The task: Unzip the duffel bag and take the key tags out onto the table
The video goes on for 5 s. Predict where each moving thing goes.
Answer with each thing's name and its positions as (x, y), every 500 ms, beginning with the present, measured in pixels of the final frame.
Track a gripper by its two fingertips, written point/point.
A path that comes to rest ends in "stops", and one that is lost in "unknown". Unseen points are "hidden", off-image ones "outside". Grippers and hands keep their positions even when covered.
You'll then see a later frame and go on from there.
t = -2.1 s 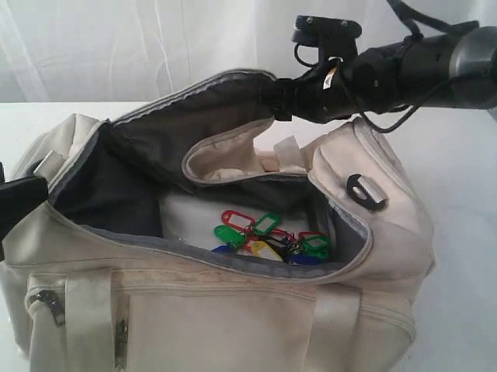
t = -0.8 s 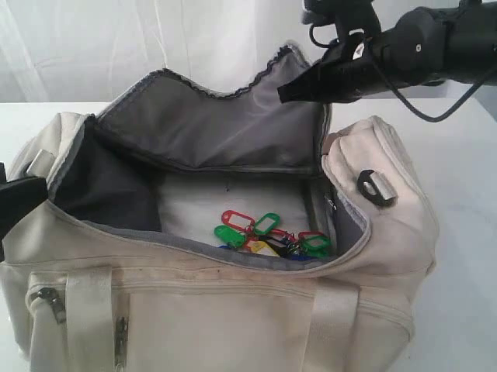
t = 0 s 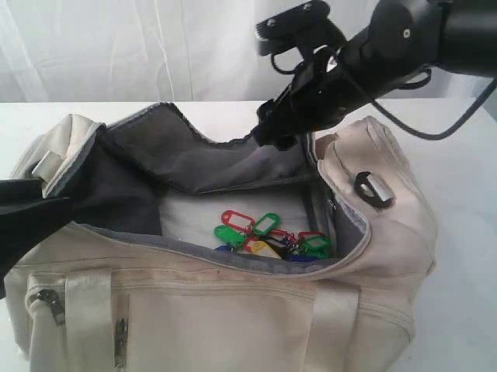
beige duffel bag: (219, 245) (219, 245) (218, 245) (218, 245) (219, 244) (219, 243) (216, 244) (189, 247) (153, 249) stops
bunch of colourful key tags: (270, 241) (270, 241) (270, 242) (249, 224) (288, 156) (426, 123) (453, 197) (387, 262) (353, 270) (380, 262) (395, 258)
robot's left gripper: (42, 191)/(74, 205) (50, 197)/(80, 212) (50, 197)/(80, 212) (50, 197)/(79, 212) (52, 198)/(81, 214) (54, 199)/(83, 216) (59, 204)/(87, 222) stops
robot's right gripper: (264, 134)/(307, 108) (214, 242)/(243, 206) (215, 278)/(236, 245) (226, 243)/(236, 225) (295, 109)/(310, 86) (467, 21)/outside (464, 159)/(485, 145) (321, 249)/(336, 241) (248, 247)/(262, 238) (383, 215)/(397, 201) (408, 192)/(408, 192)

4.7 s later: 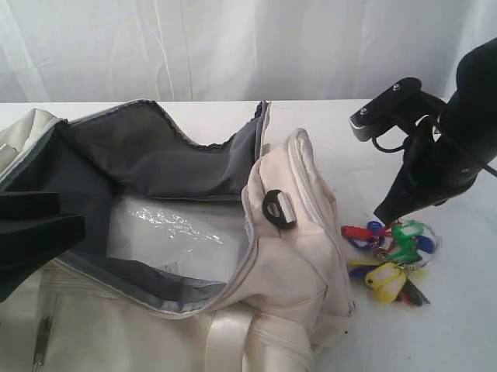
robot's left gripper: (61, 206)/(88, 225) (62, 206)/(88, 225) (39, 183)/(41, 184) outside outside outside outside outside outside stops
robot's right gripper: (411, 200)/(411, 200) (404, 187)/(404, 187) (447, 111)/(447, 111) (459, 172)/(459, 172) stops

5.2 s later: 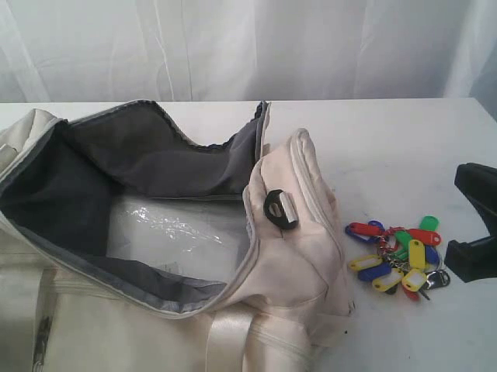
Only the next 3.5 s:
robot's right gripper: (459, 176)/(459, 176) (467, 170)/(467, 170) outside outside outside outside stops

